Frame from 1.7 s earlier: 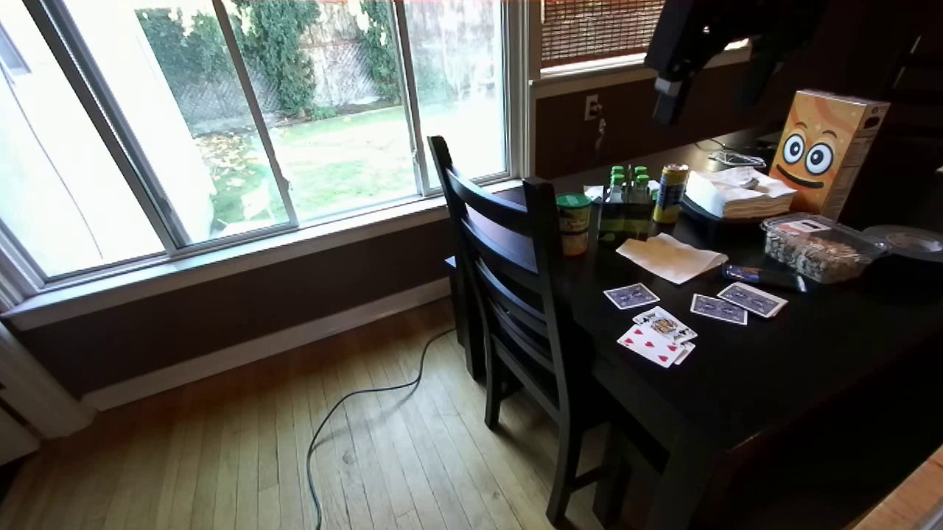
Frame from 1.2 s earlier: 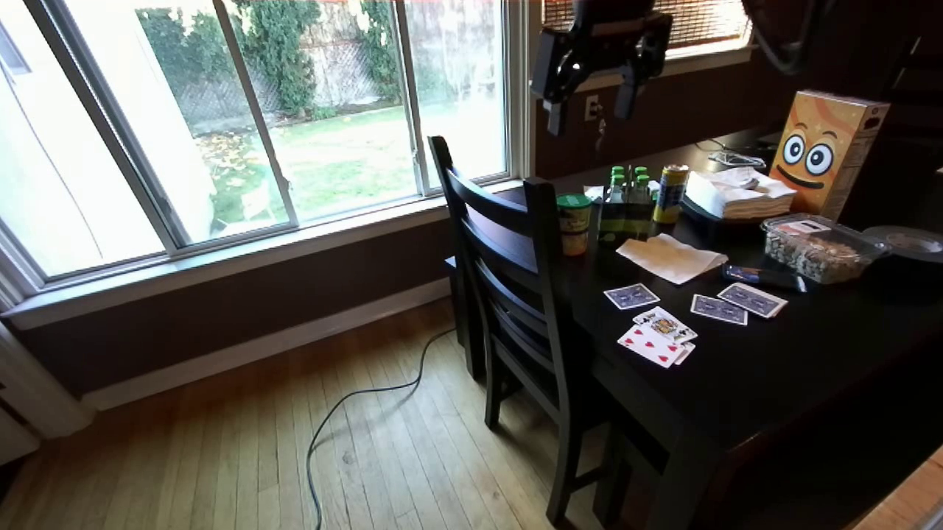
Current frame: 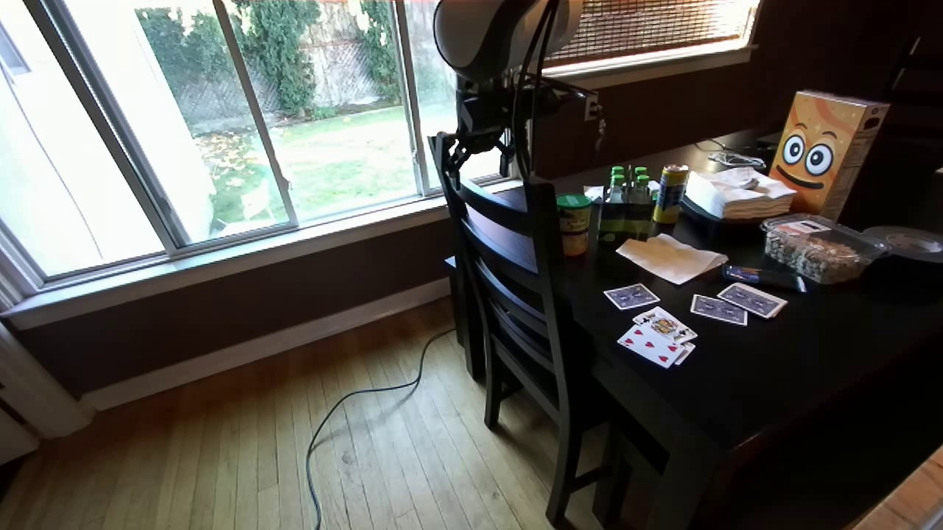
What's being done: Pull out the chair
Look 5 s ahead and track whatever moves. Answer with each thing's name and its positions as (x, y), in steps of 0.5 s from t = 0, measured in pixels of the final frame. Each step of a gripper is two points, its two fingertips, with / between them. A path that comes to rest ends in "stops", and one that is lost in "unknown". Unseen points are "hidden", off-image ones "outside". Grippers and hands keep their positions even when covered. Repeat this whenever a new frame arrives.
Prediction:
black wooden chair: (533, 324) (533, 324) (533, 324) (533, 324) (533, 324) (533, 324) (524, 329) (512, 336) (500, 344) (493, 349) (490, 353)
gripper: (502, 175)/(459, 187) (501, 173)/(458, 185) (500, 186)/(461, 199) (491, 195)/(474, 202) (487, 199)/(476, 205) (486, 203)/(477, 208) (470, 209)/(460, 214) (452, 215)/(443, 220) (429, 222)/(418, 227) (411, 220)/(400, 225) (401, 218)/(390, 222)

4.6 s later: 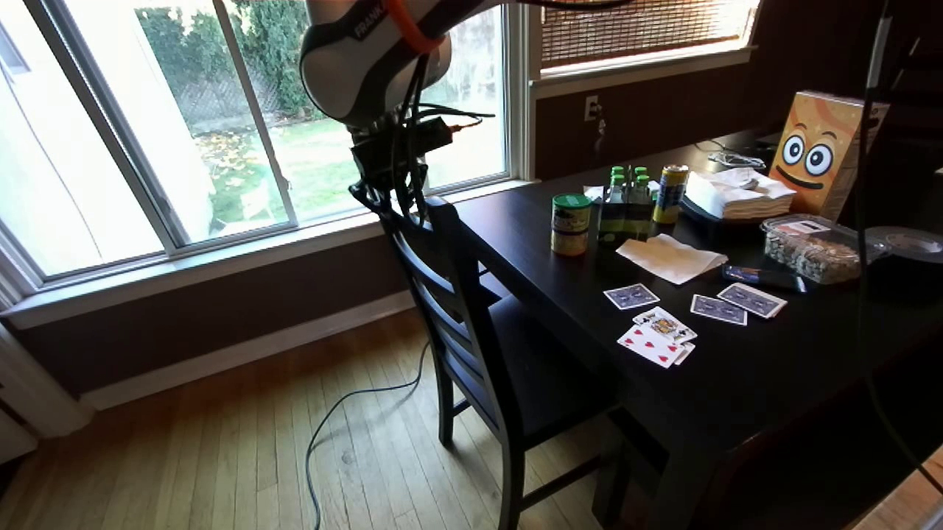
gripper: (408, 219)/(397, 224) (400, 218)/(389, 222) (400, 218)/(389, 222) (398, 218)/(387, 223) (399, 218)/(388, 223) (399, 220)/(388, 225) (398, 221)/(387, 225) (372, 185)/(337, 190) (348, 136)/(297, 135) (367, 105)/(316, 108) (398, 97)/(349, 107)

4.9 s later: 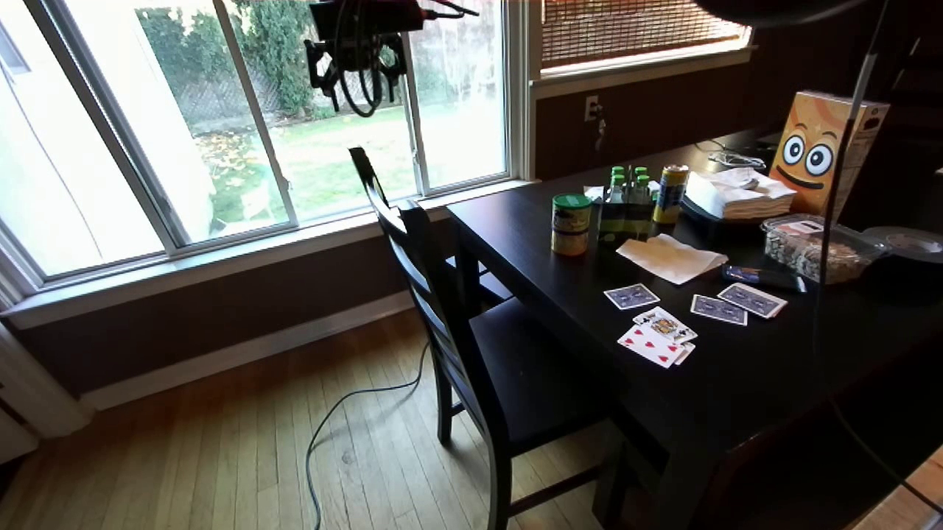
gripper: (390, 98)/(340, 107) (408, 97)/(363, 107) (428, 117)/(381, 119) (437, 143)/(388, 152) (493, 145)/(457, 162) (472, 210)/(460, 212) (467, 229)/(467, 229) (431, 232)/(430, 232) (449, 251)/(449, 250) (455, 256)/(454, 256) (435, 256)/(435, 255)

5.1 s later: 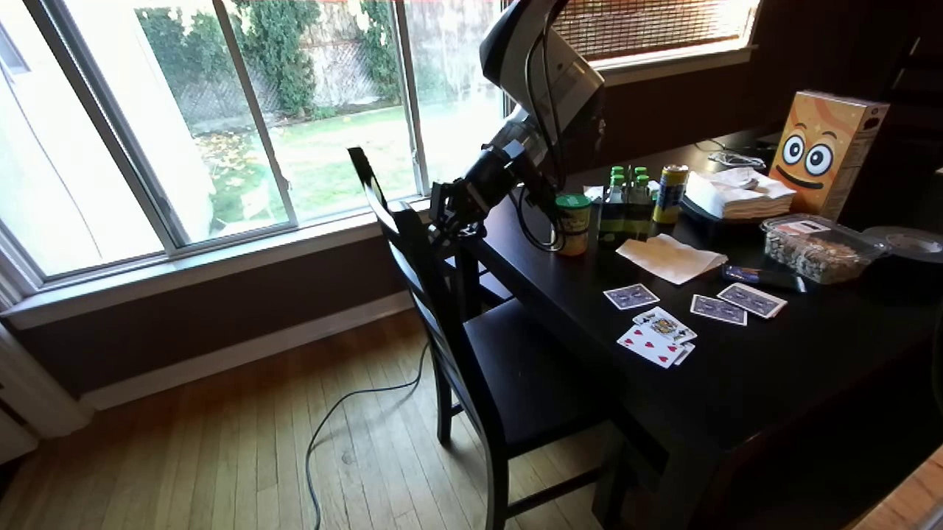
gripper: (429, 256)/(429, 255) (413, 257)/(412, 256) (404, 258)/(403, 258) (409, 255)/(409, 254) (419, 254)/(418, 254) (431, 268)/(431, 268) (471, 271)/(471, 270) (511, 304)/(511, 304) (517, 326)/(517, 326) (505, 341)/(505, 341) (494, 377)/(493, 377)

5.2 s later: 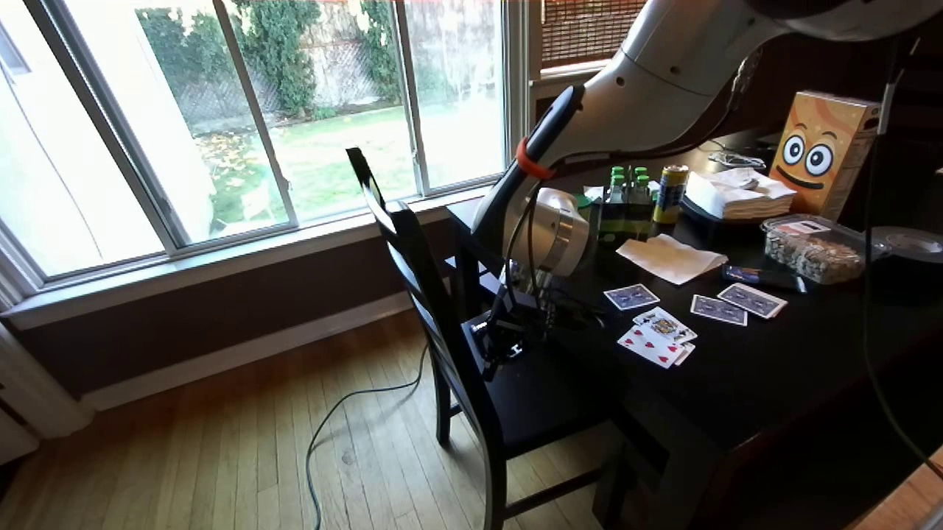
black wooden chair: (485, 358) (481, 359) (473, 361) (463, 362) (447, 366) (431, 371) (416, 376) (411, 377) (406, 377) stops
gripper: (489, 380)/(489, 380) (479, 376)/(479, 376) (459, 371)/(459, 371) (441, 372)/(440, 372) (414, 379)/(413, 378) (385, 383)/(385, 383) (356, 389)/(355, 389) (348, 389)/(348, 389) (344, 390)/(344, 390) (332, 392)/(332, 392) (333, 390)/(333, 390)

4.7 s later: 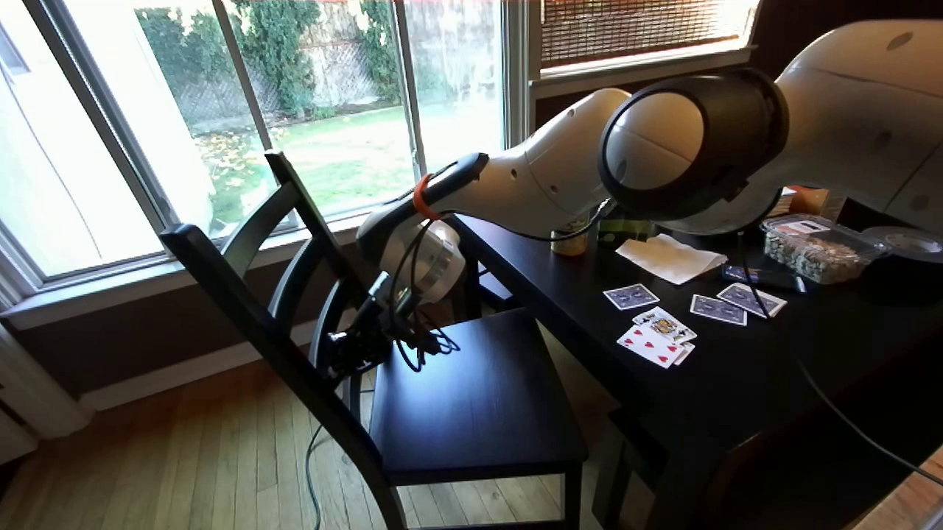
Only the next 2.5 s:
gripper: (331, 391)/(331, 391) (336, 389)/(336, 389) (354, 379)/(354, 379) (362, 359)/(361, 359) (400, 301)/(387, 303) (467, 242)/(429, 256)

